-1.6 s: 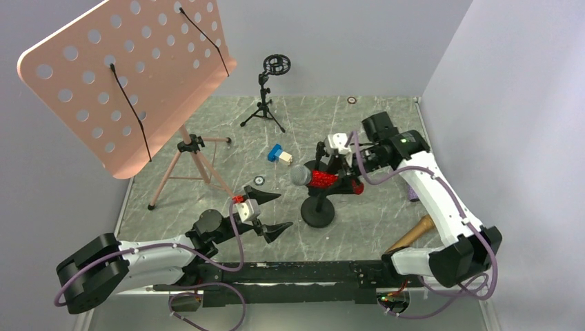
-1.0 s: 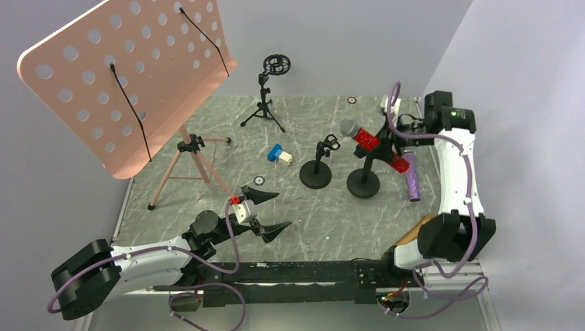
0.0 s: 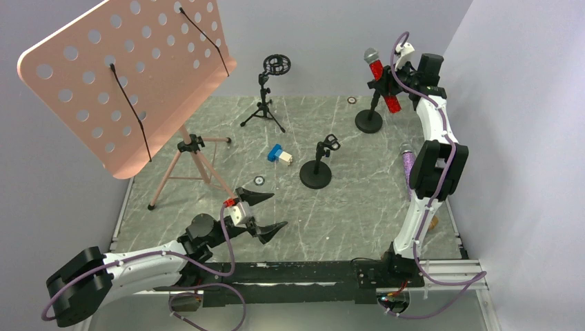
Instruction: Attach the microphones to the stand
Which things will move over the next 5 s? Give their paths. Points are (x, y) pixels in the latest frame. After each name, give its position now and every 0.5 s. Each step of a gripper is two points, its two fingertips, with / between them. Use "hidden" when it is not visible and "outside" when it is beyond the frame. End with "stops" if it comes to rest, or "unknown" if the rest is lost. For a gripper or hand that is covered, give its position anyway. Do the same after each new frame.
black round-base microphone stand: (318, 165) (318, 165) (318, 165) (318, 165) (318, 165) (318, 165) (318, 165) (319, 167) (312, 196) (309, 207) (309, 208)
robot's left gripper: (274, 194)/(287, 221) (273, 195)/(286, 221) (269, 193)/(283, 218) (264, 178)/(284, 198) (282, 166)/(299, 183) (305, 159)/(315, 177) (319, 150)/(326, 163) (324, 157)/(326, 161) (317, 187)/(319, 193) (311, 193)/(315, 205) (291, 189)/(303, 211)
robot's right gripper: (373, 85)/(383, 80) (371, 83)/(381, 78) (370, 75)/(389, 67) (372, 95)/(394, 80) (358, 156)/(372, 147) (360, 154)/(374, 145) (361, 154)/(375, 146) (362, 154)/(375, 145) (363, 155)/(379, 146) (387, 147)/(410, 148) (402, 163)/(424, 172)

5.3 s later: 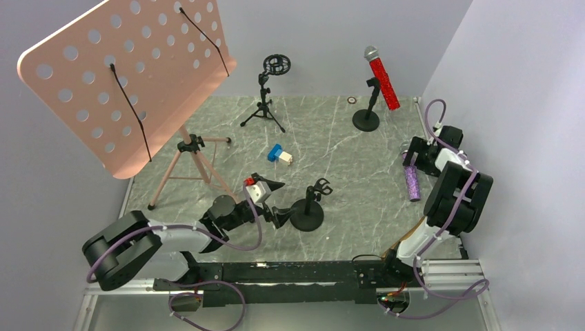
gold microphone: (411, 236) (411, 236) (411, 236) (411, 236) (411, 236) (405, 233) (390, 225) (368, 220) (341, 219) (330, 220) (332, 219)
robot's left gripper: (285, 184)/(299, 208) (283, 188)/(297, 210) (283, 188)/(297, 210) (279, 187)/(293, 210) (277, 189)/(292, 211) (277, 190)/(291, 212) (277, 191)/(291, 213) (275, 189)/(290, 211) (271, 193)/(286, 215) stops
robot's right gripper: (405, 164)/(426, 172) (400, 170)/(419, 176) (399, 169)/(420, 175) (412, 166)/(440, 165) (418, 210)/(447, 215) (415, 225)/(438, 232) (398, 212)/(415, 213) (361, 178)/(377, 173) (346, 199)/(362, 190) (333, 205)/(347, 197) (321, 213)/(336, 203)

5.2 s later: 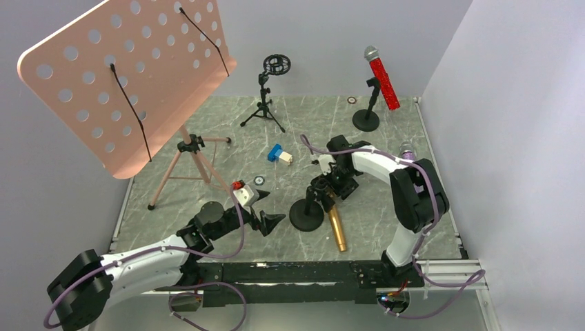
gold microphone: (334, 219) (364, 202) (369, 194) (366, 170) (339, 150) (336, 157) (335, 160) (319, 154) (294, 159) (285, 167) (288, 169)
robot's left gripper: (269, 193)/(285, 214) (269, 192)/(285, 212) (266, 187)/(281, 204) (288, 173)/(296, 196) (321, 150)/(328, 170) (334, 146)/(343, 165) (343, 152)/(346, 161) (327, 146)/(329, 157) (300, 152)/(305, 164) (290, 161)/(295, 173) (293, 161)/(298, 173)
robot's right gripper: (326, 210)/(343, 198) (348, 205)/(364, 194) (368, 209)/(374, 203) (368, 172)/(374, 166) (336, 167)/(338, 158) (333, 173)/(334, 164) (334, 176)/(335, 166) (344, 175)/(350, 149) (345, 181)/(346, 163) (331, 180)/(331, 180) (327, 186)/(326, 186)

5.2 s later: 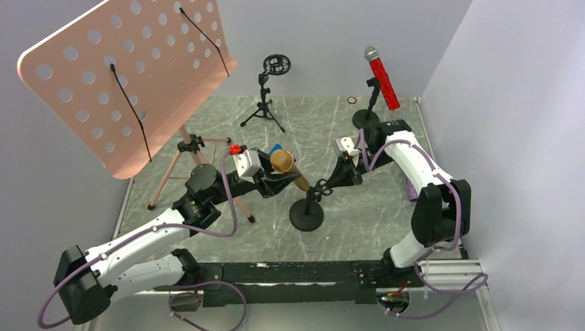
gold microphone: (290, 169) (298, 164) (305, 164) (305, 163) (305, 162) (308, 163) (311, 166) (315, 172) (318, 178) (320, 181) (321, 184)
robot's left gripper: (296, 161)/(300, 173) (307, 158)/(311, 169) (313, 157)/(316, 168) (313, 156)/(317, 167) (311, 155)/(315, 165) (316, 158)/(320, 168) (319, 160)/(321, 171) (320, 167)/(322, 177) (323, 172)/(325, 181) (326, 177)/(328, 187) (321, 174)/(326, 192)
robot's right gripper: (326, 188)/(325, 186) (326, 190)/(324, 183) (327, 190)/(324, 182) (327, 190)/(324, 182) (327, 190)/(323, 182) (327, 191)/(323, 182) (329, 192)/(325, 183) (341, 195)/(338, 184) (345, 193)/(343, 182) stops

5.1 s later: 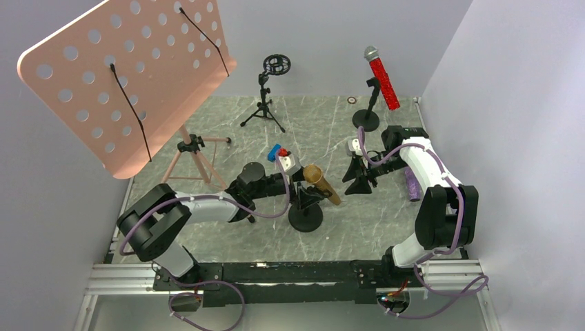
black round-base microphone stand: (307, 210) (307, 210) (307, 210) (307, 210) (318, 196) (331, 177) (342, 141) (340, 122) stops
gold microphone: (321, 184) (321, 184) (321, 184) (321, 184) (328, 171) (338, 153) (349, 116) (349, 96) (353, 95) stops
robot's left gripper: (317, 177)/(324, 197) (298, 172)/(309, 197) (271, 181)/(286, 204) (269, 182)/(285, 204) (268, 181)/(284, 202) (268, 182)/(285, 203) (268, 182)/(285, 202) (267, 184)/(284, 204) (267, 186)/(284, 205) (266, 187)/(283, 204) (274, 176)/(292, 189)
robot's right gripper: (345, 193)/(343, 181) (343, 200)/(337, 176) (324, 202)/(316, 179) (322, 201)/(316, 186) (321, 196)/(317, 186) (337, 165)/(339, 155) (343, 124)/(348, 116) (342, 102)/(349, 97) (339, 109)/(355, 98) (349, 103)/(368, 90) (352, 113)/(373, 99)

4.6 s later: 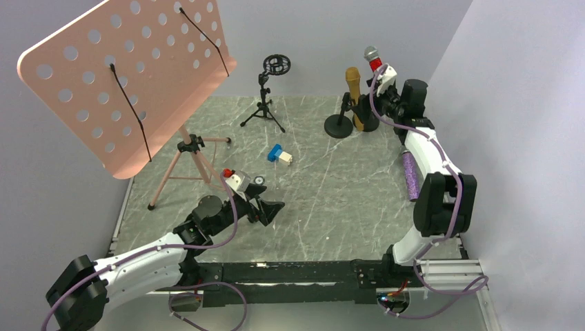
black tripod stand with shock mount: (268, 91) (268, 91) (268, 91) (268, 91) (268, 91) (268, 91) (268, 91) (268, 91) (274, 98) (283, 105) (297, 138)
robot's left gripper: (266, 187)/(284, 202) (277, 168)/(296, 182) (285, 142)/(308, 156) (276, 111)/(300, 121) (259, 99)/(281, 102) (255, 93)/(269, 94) (259, 80)/(269, 80) (258, 83)/(270, 84) (260, 84)/(269, 85) (275, 83)/(282, 86) (293, 103)/(297, 108)
robot's right gripper: (351, 107)/(371, 93) (354, 116)/(374, 103) (353, 144)/(368, 133) (354, 147)/(368, 134) stops

